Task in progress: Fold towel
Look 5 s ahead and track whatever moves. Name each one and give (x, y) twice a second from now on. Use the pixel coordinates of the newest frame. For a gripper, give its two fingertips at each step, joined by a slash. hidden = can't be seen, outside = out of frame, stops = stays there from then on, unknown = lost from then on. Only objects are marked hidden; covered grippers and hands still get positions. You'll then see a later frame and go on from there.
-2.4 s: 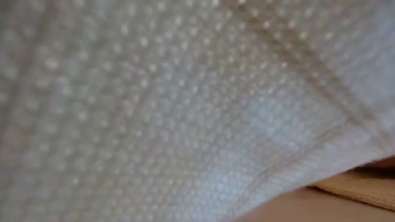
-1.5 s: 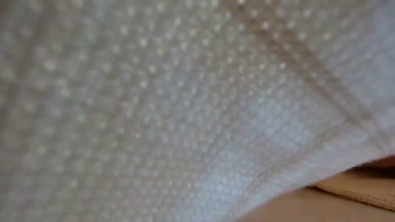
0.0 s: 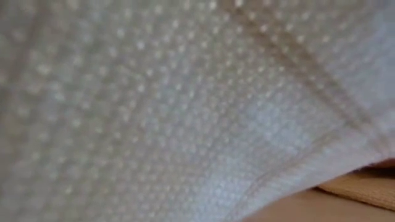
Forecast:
white towel with beige stripes: (188, 106) (187, 105) (187, 105) (163, 98) (133, 88) (148, 94) (176, 103) (197, 111) (197, 111) (205, 121) (216, 136)
robot's left gripper: (163, 49)/(162, 49) (164, 53)/(163, 53) (161, 67)/(160, 67) (189, 38)/(189, 38) (191, 7)/(191, 7) outside outside outside (93, 20)/(92, 19) (83, 56)/(71, 53) (85, 80)/(69, 79)
robot's right gripper: (259, 125)/(260, 124) (263, 144)/(262, 144) (256, 101)/(255, 101) outside outside outside outside outside outside outside outside

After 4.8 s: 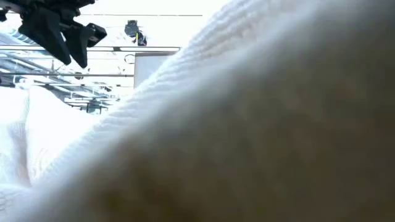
robot's left gripper: (84, 67)/(67, 64) (83, 109)/(65, 109) (81, 118)/(63, 119) (85, 113)/(68, 115) (99, 102)/(84, 103) (98, 104)/(80, 103) (122, 114)/(112, 117) (112, 136)/(103, 136) (113, 115)/(113, 115) (128, 104)/(125, 103) (152, 133)/(140, 135)
robot's right gripper: outside outside/(367, 9) outside/(326, 92) outside/(330, 121) outside/(353, 80) outside/(352, 150) (367, 128)/(306, 131) (365, 130)/(304, 133) (362, 143)/(305, 142) (216, 118)/(206, 125) (194, 102)/(187, 111)

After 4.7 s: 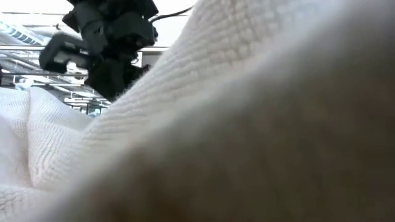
white towel with beige stripes: (215, 133) (215, 133) (215, 133) (214, 132) (211, 128) (202, 129) (192, 144) (188, 150) stops
robot's left gripper: (136, 117)/(130, 117) (163, 126)/(147, 129) (147, 137)/(129, 137) (134, 140)/(134, 141) (142, 64)/(142, 64) outside outside outside outside (23, 70)/(6, 71) (20, 74)/(2, 74)
robot's right gripper: (195, 109)/(189, 117) (194, 104)/(187, 113) (190, 99)/(184, 109) (191, 100)/(185, 109) (226, 89)/(215, 98) (269, 23)/(255, 37) outside/(349, 93) outside outside/(387, 135) outside outside/(336, 136)

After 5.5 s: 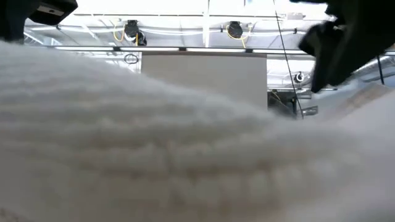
white towel with beige stripes: (188, 152) (188, 152) (188, 151) (188, 152) (188, 153) (188, 154) (188, 154) (194, 152) (204, 153) (210, 154) (210, 154)
robot's left gripper: (14, 72)/outside (18, 72)/outside (25, 73)/(8, 74) (25, 73)/(8, 74) (28, 71)/(11, 72) (28, 71)/(11, 71) (28, 71)/(11, 71) (48, 70)/(36, 71) (64, 68)/(54, 71) (106, 66)/(100, 68) (141, 111)/(140, 114)
robot's right gripper: (334, 86)/(316, 92) outside/(365, 85) (373, 113)/(346, 102) (386, 72)/(362, 68) (384, 76)/(360, 72) outside/(369, 84) (354, 102)/(338, 94) (318, 84)/(318, 84) (376, 82)/(376, 82) outside outside

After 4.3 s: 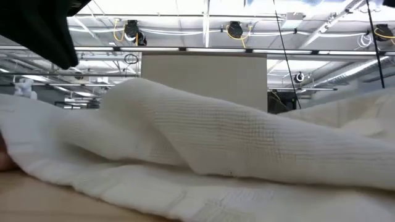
white towel with beige stripes: (210, 154) (210, 154) (210, 154) (210, 154) (215, 155) (230, 153) (219, 157) stops
robot's left gripper: (78, 66)/(70, 69) (134, 87)/(132, 90) (152, 122)/(152, 124) (156, 122)/(156, 122) (165, 106)/(166, 106) (153, 112)/(153, 112) (153, 106)/(155, 111) (149, 77)/(150, 81) (169, 79)/(168, 79) (186, 109)/(185, 107) (190, 123)/(188, 121)
robot's right gripper: outside outside outside outside outside outside outside outside outside outside outside/(368, 99)

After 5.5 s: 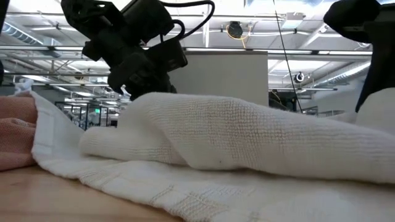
white towel with beige stripes: (222, 157) (236, 137) (239, 126) (229, 138) (222, 154) (221, 155) (220, 156) (222, 154) (234, 146) (240, 124) (238, 111)
robot's left gripper: (185, 126)/(185, 126) (167, 67)/(167, 67) (107, 8)/(107, 8) (80, 77)/(80, 77) (70, 76)/(70, 76) (68, 76)/(68, 76) (68, 75)/(68, 75) (72, 75)/(72, 75) (72, 75)/(72, 75) (91, 73)/(91, 73) (84, 98)/(84, 98)
robot's right gripper: (363, 114)/(363, 113) (376, 28)/(375, 28) outside outside outside outside outside (391, 72)/(372, 91) (366, 90)/(366, 90) outside outside

